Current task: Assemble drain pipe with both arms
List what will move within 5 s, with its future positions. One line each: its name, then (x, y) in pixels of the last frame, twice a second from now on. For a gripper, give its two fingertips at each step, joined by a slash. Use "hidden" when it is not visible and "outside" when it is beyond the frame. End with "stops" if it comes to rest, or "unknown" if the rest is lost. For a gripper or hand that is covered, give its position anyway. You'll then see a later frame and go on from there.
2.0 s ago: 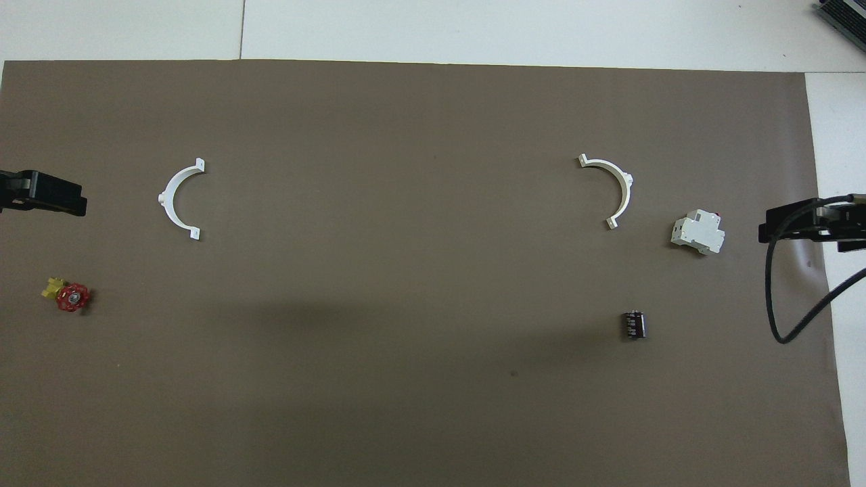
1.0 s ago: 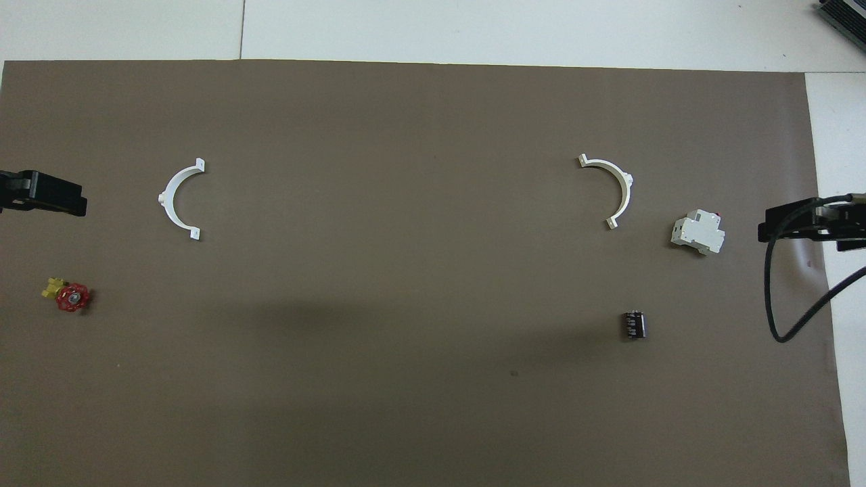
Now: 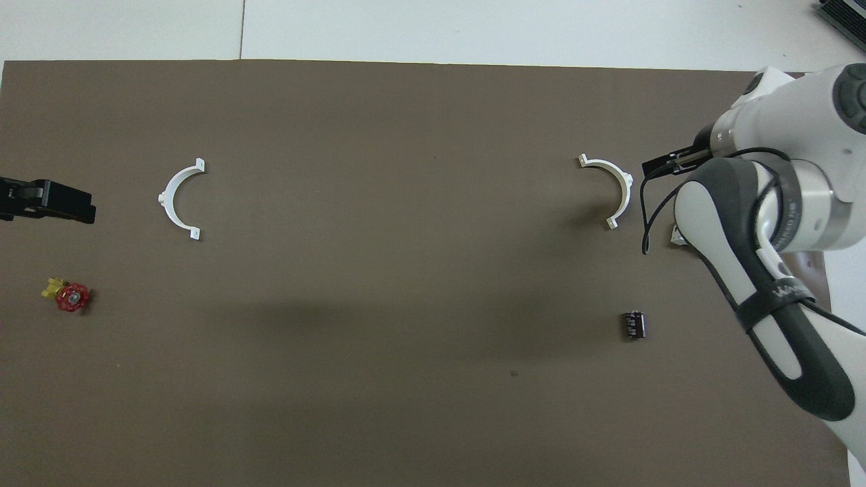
white half-ring pipe clamp: (181, 199) (181, 199) (181, 199) (181, 199) (181, 199) (181, 199) (181, 199) (181, 199) (185, 198) (187, 196) (213, 199)
white half-ring pipe clamp: (609, 189) (609, 189) (609, 189) (606, 189) (578, 193) (512, 213) (474, 235) (462, 245) (447, 257) stops
robot's left gripper: (85, 213)/(8, 211) (91, 200)/(19, 200) (112, 196)/(49, 195) (150, 188)/(97, 188) (176, 190)/(132, 191) (181, 195)/(151, 197) (181, 195)/(151, 197) (178, 196)/(155, 197) (174, 196)/(159, 197) (171, 195)/(161, 195) (200, 199)/(188, 200)
robot's right gripper: (705, 158)/(653, 172) (649, 163)/(611, 182) (644, 174)/(619, 188) (632, 179)/(624, 183) (599, 184)/(589, 187) (538, 214)/(528, 214) (491, 240)/(481, 241) (481, 249)/(472, 249) (471, 257)/(461, 258) stops

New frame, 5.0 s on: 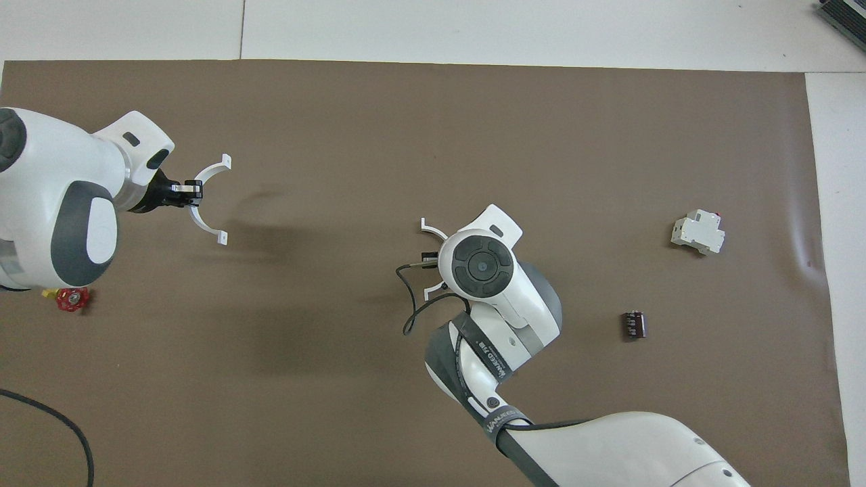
white half-ring pipe clamp: (208, 199) (269, 207) (317, 228) (356, 248) (381, 257) (394, 258) (397, 256) (402, 254) stops
robot's left gripper: (195, 199)/(183, 199) (254, 207)/(243, 208) (302, 228)/(291, 229) (341, 248)/(331, 250) (372, 259)/(362, 261) (381, 259)/(371, 260) (387, 253)/(377, 254) (390, 253)/(380, 254) stops
robot's right gripper: (467, 258)/(458, 258) (468, 257)/(458, 258) (476, 257)/(451, 259) (518, 219)/(469, 215) (662, 188)/(602, 182) (799, 215)/(728, 201) (826, 222)/(749, 208) stops

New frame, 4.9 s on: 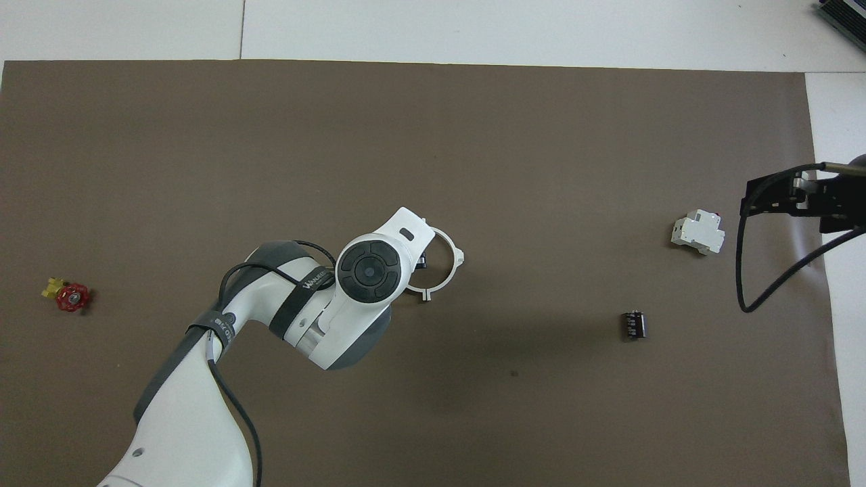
robot's left gripper: (393, 259)/(383, 260) (393, 259)/(383, 260) (393, 259)/(383, 260) (393, 259)/(383, 260) (412, 255)/(369, 259) (396, 234)/(348, 240) (308, 229)/(252, 229) (185, 230)/(122, 226) (104, 223)/(27, 216) (91, 217)/(10, 207) (84, 237)/(4, 228)
robot's right gripper: (822, 223)/(746, 208) (822, 223)/(746, 208) (822, 223)/(746, 208) (822, 223)/(746, 208) (822, 223)/(746, 208) (822, 223)/(746, 208) (822, 223)/(746, 208) (822, 223)/(746, 208) (831, 224)/(755, 211) (838, 222)/(761, 214) (833, 232)/(756, 226)

